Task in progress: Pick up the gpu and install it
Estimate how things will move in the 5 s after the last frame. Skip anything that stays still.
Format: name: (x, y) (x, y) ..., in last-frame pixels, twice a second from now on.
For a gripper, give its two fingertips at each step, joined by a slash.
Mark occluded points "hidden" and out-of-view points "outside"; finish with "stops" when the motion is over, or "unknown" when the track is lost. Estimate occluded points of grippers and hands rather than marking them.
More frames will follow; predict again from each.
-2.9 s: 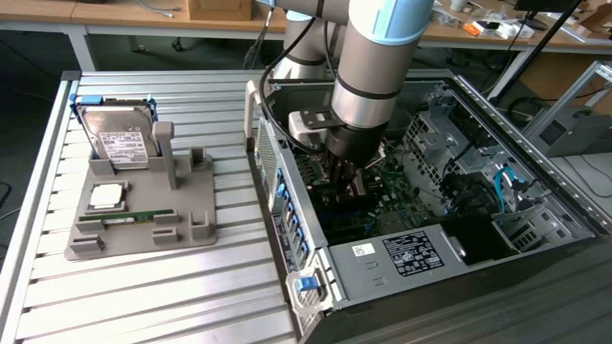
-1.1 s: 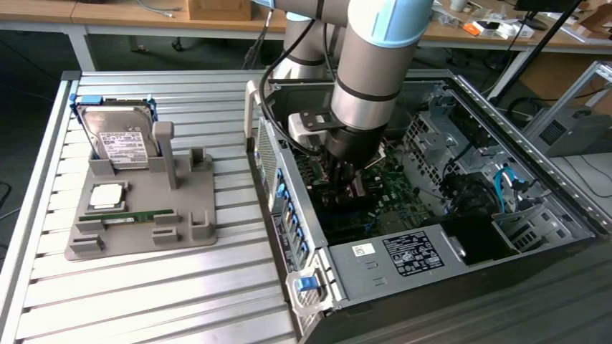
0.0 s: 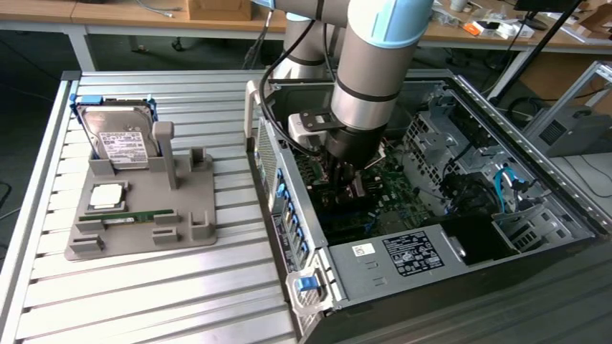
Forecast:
gripper: (332, 197)/(335, 205) (332, 197)/(335, 205) (332, 197)/(335, 206) (332, 197)/(335, 206) (332, 197)/(335, 206) (330, 194)/(337, 209) (330, 191)/(338, 211) (332, 185)/(340, 205) (335, 176)/(344, 197) (338, 167)/(348, 188) (342, 168)/(347, 178)

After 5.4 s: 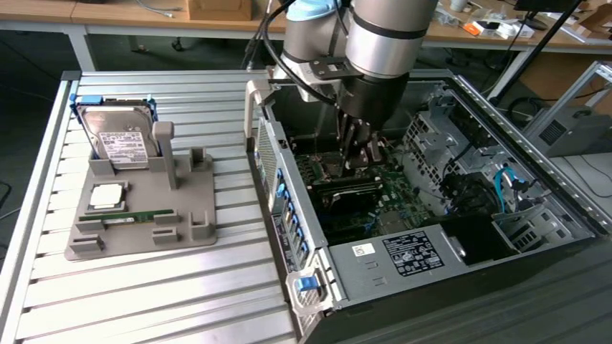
gripper: (344, 172)/(345, 174) (347, 173)/(347, 173) (362, 172)/(363, 173) (373, 171)/(373, 172) (375, 171)/(376, 171) (388, 170)/(388, 170) (398, 169)/(398, 169) (401, 169)/(401, 169) (400, 169)/(400, 169) (387, 172)/(387, 173) (367, 179)/(367, 179)

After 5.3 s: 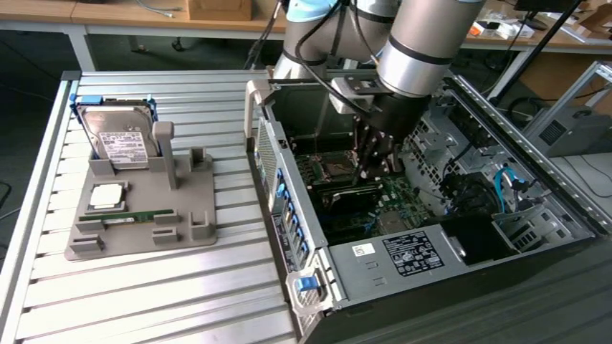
gripper: (359, 181)/(359, 181) (344, 184)/(344, 184) (331, 186)/(331, 186) (326, 189)/(326, 189) (326, 190)/(326, 190) (325, 191)/(325, 192) (324, 192)/(324, 192) (323, 194)/(323, 194) (322, 195)/(323, 195) (323, 193)/(323, 193) (327, 185)/(327, 185)

